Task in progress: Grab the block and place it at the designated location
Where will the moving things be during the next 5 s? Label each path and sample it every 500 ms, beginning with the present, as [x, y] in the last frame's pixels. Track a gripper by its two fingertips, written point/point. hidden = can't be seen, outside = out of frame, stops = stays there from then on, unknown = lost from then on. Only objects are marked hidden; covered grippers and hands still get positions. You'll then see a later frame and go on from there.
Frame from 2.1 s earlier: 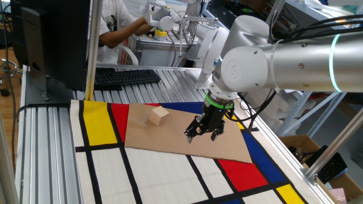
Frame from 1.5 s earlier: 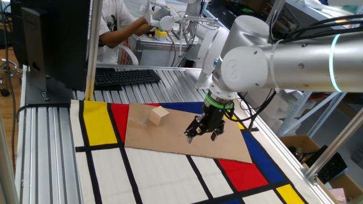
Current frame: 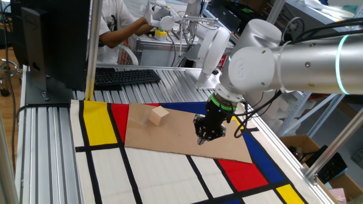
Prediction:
gripper: [199, 144]/[199, 144] [199, 144]/[199, 144] [199, 144]/[199, 144] [199, 143]/[199, 143] [190, 139]/[190, 139] [178, 130]/[178, 130] [168, 121]/[168, 121] [167, 115]/[167, 115] [163, 111]/[165, 112] [162, 109]/[165, 112] [159, 108]/[166, 113]

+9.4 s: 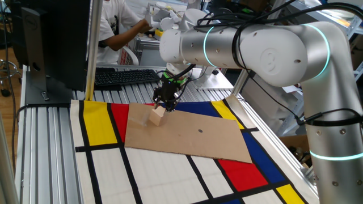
gripper: [157, 108]/[164, 113] [154, 104]/[164, 111] [153, 103]/[163, 110] [152, 102]/[164, 110] [151, 102]/[164, 111] [150, 105]/[163, 114] [150, 106]/[163, 115] [151, 106]/[165, 116] stops

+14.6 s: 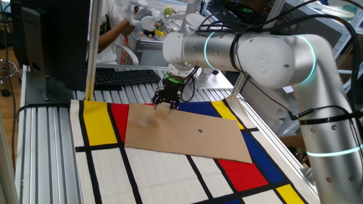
wooden block: [162, 111] [163, 111] [163, 111] [163, 111] [163, 111] [166, 111] [174, 114] [185, 117] [193, 120] [197, 123] [201, 125]
gripper: [156, 109]/[168, 112] [156, 110]/[168, 112] [156, 111]/[168, 111] [155, 110]/[167, 111] [155, 111]/[167, 112] [157, 110]/[169, 111] [166, 113]/[178, 115] [178, 116]/[189, 117] [187, 120]/[199, 121] [190, 122]/[201, 123] [193, 124]/[205, 125]

